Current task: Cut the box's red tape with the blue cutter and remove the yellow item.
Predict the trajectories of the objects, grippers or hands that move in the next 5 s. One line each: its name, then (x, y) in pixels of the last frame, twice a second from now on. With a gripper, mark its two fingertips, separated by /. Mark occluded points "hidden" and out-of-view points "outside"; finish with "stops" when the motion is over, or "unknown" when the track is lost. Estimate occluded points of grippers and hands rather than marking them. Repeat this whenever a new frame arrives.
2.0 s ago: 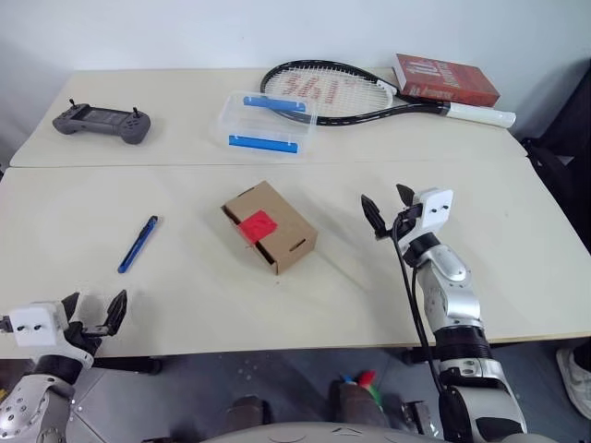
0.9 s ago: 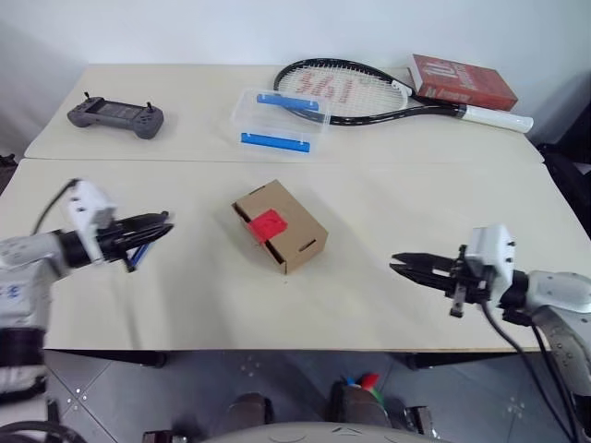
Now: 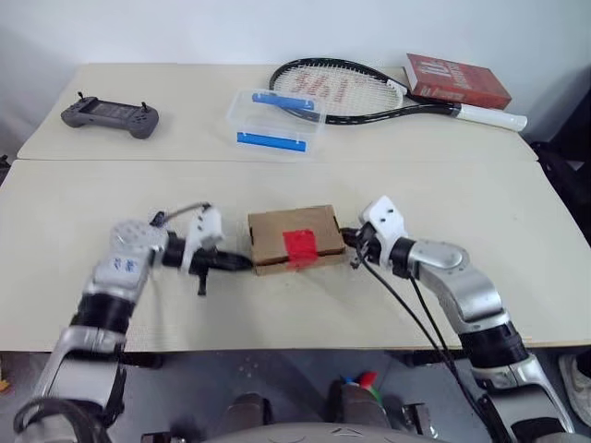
cardboard box with red tape: (297, 239) (308, 242) (322, 242) (333, 234) (328, 237) (337, 238) (331, 238) (328, 239) (331, 240) (334, 240) (339, 242)
blue cutter: hidden (154, 234) (150, 236) (146, 237) hidden (156, 233) (144, 239) (140, 242) (145, 241) (163, 230) (245, 313)
left gripper: (252, 262)/(253, 266) (239, 173)/(240, 175) (276, 239)/(277, 243) (322, 272)/(323, 276) (246, 228)/(252, 241) (46, 295)/(79, 299) (76, 260)/(115, 266) (120, 247)/(148, 252) (135, 254)/(139, 258) (153, 246)/(157, 249) (228, 310)/(227, 316)
right gripper: (339, 234)/(340, 230) (368, 291)/(368, 288) (360, 254)/(360, 251) (361, 222)/(362, 219) (402, 235)/(406, 223) (373, 256)/(379, 208) (389, 276)/(392, 219) (397, 288)/(400, 229) (391, 285)/(400, 226) (391, 284)/(398, 225) (392, 329)/(388, 267)

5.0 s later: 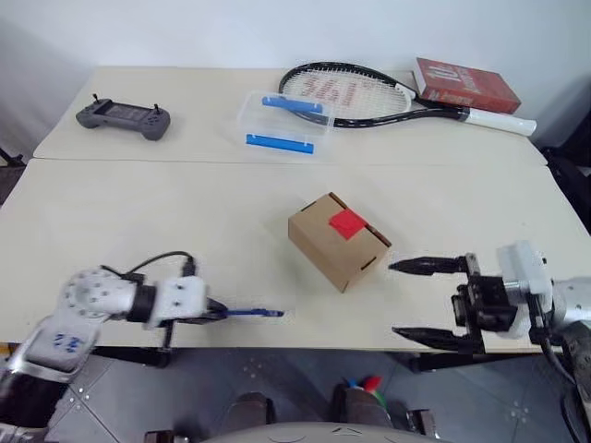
blue cutter: (245, 313) (295, 317) (296, 318) (295, 318) (296, 318) (302, 318) (314, 316) (326, 314) (331, 312) (332, 309) (332, 305)
left gripper: (228, 310)/(227, 316) (275, 313)/(274, 320) (278, 305)/(276, 342) (276, 290)/(275, 324) (279, 303)/(277, 326) (286, 312)/(285, 319) (296, 311)/(295, 317) (306, 310)/(305, 316) (311, 306)/(310, 312) (313, 299)/(311, 305) (314, 292)/(312, 298)
right gripper: (392, 329)/(388, 267) (369, 361)/(368, 298) (385, 354)/(388, 293) (393, 358)/(396, 296) (388, 358)/(392, 295) (377, 352)/(380, 297) (362, 336)/(364, 302) (348, 320)/(349, 307) (337, 312)/(337, 307) (343, 311)/(341, 304) (349, 310)/(345, 301)

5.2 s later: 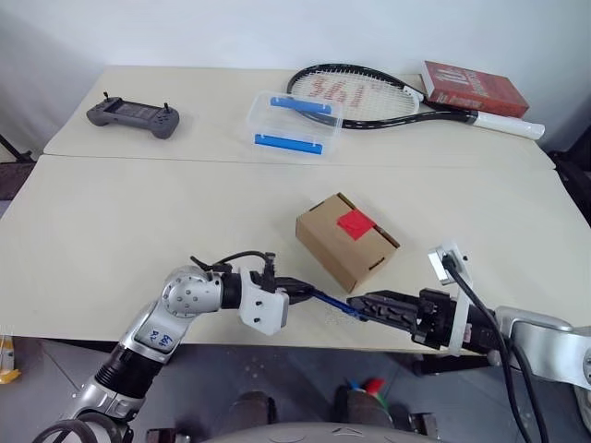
blue cutter: (332, 304) (325, 312) (317, 317) (310, 321) (318, 316) (320, 292) (333, 282) (342, 282) (341, 288) (344, 291) (346, 293)
left gripper: (315, 289)/(312, 295) (309, 293)/(303, 309) (303, 294)/(295, 321) (303, 295)/(292, 330) (303, 302)/(298, 315) (301, 284)/(299, 292) (312, 275)/(310, 285) (320, 275)/(319, 286) (321, 280)/(319, 292) (322, 282)/(320, 294) (325, 284)/(323, 296)
right gripper: (351, 310)/(347, 300) (358, 312)/(361, 299) (368, 323)/(379, 302) (376, 332)/(392, 305) (375, 332)/(393, 303) (379, 303)/(392, 288) (359, 295)/(371, 287) (349, 297)/(358, 292) (362, 302)/(366, 299) (380, 300)/(382, 296) (375, 299)/(376, 295)

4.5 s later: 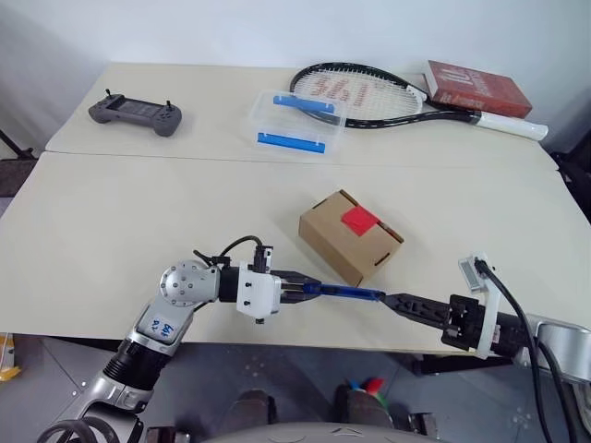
blue cutter: (344, 291) (346, 293) (348, 295) (349, 296) (401, 285) (453, 274) (510, 245) (465, 225) (421, 206) (384, 192) (382, 200)
left gripper: (322, 282)/(320, 294) (325, 284)/(323, 296) (328, 285)/(326, 297) (331, 286)/(329, 298) (303, 275)/(302, 284) (276, 264)/(276, 270) (266, 253)/(266, 256) (292, 243)/(292, 246) (317, 232)/(317, 236) (338, 224)/(338, 228) (340, 224)/(340, 228)
right gripper: (380, 300)/(382, 296) (375, 299)/(376, 295) (369, 297)/(370, 294) (366, 299)/(367, 295) (421, 291)/(422, 287) (476, 283)/(477, 279) (535, 257)/(537, 252) (486, 234)/(487, 229) (436, 211)/(437, 206) (396, 194)/(396, 189) (396, 201)/(396, 197)

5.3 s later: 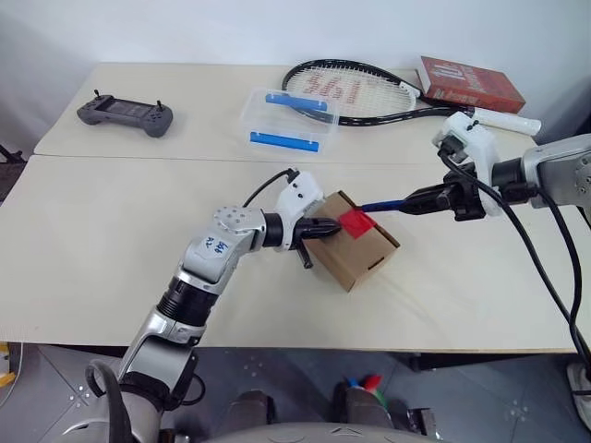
cardboard box with red tape: (347, 241) (347, 241) (347, 241) (347, 241) (347, 241) (346, 240) (342, 239) (341, 247) (330, 265) stops
blue cutter: (384, 206) (382, 207) (397, 218) (428, 234) (510, 191) (489, 227) (476, 240) stops
left gripper: (341, 224)/(341, 228) (343, 226)/(343, 230) (344, 228)/(344, 232) (344, 230)/(344, 234) (302, 230)/(302, 234) (276, 252)/(276, 255) (284, 252)/(285, 255) (307, 252)/(307, 255) (295, 279)/(296, 281) (304, 258)/(305, 261) (313, 245)/(313, 249)
right gripper: (399, 209)/(399, 204) (392, 208)/(392, 203) (408, 219)/(407, 214) (444, 234)/(443, 230) (530, 201)/(533, 197) (499, 232)/(515, 223) (425, 228)/(432, 218) (377, 261)/(378, 257) (366, 280)/(367, 275) (365, 262)/(372, 254) (358, 259)/(372, 249)

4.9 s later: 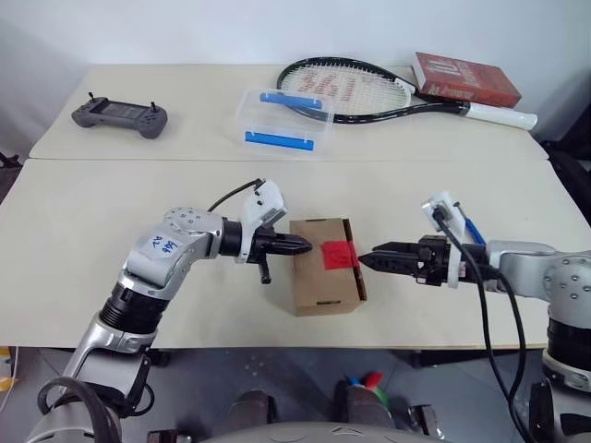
cardboard box with red tape: (327, 267) (331, 267) (334, 267) (337, 268) (337, 268) (337, 268) (337, 268) (336, 266) (361, 260) (397, 251) (432, 242)
left gripper: (312, 245)/(312, 248) (315, 246)/(315, 250) (318, 248)/(318, 252) (320, 249)/(320, 253) (320, 250)/(320, 254) (320, 252)/(320, 255) (319, 253)/(319, 257) (318, 257)/(318, 260) (337, 260)/(337, 264) (364, 263)/(364, 266) (392, 265)/(392, 269)
right gripper: (357, 258)/(371, 249) (360, 262)/(376, 250) (362, 266)/(381, 250) (364, 269)/(385, 250) (398, 253)/(419, 234) (376, 263)/(387, 253) (355, 274)/(356, 270) (352, 271)/(353, 267) (376, 262)/(376, 258) (409, 248)/(410, 245) (442, 234)/(443, 231)

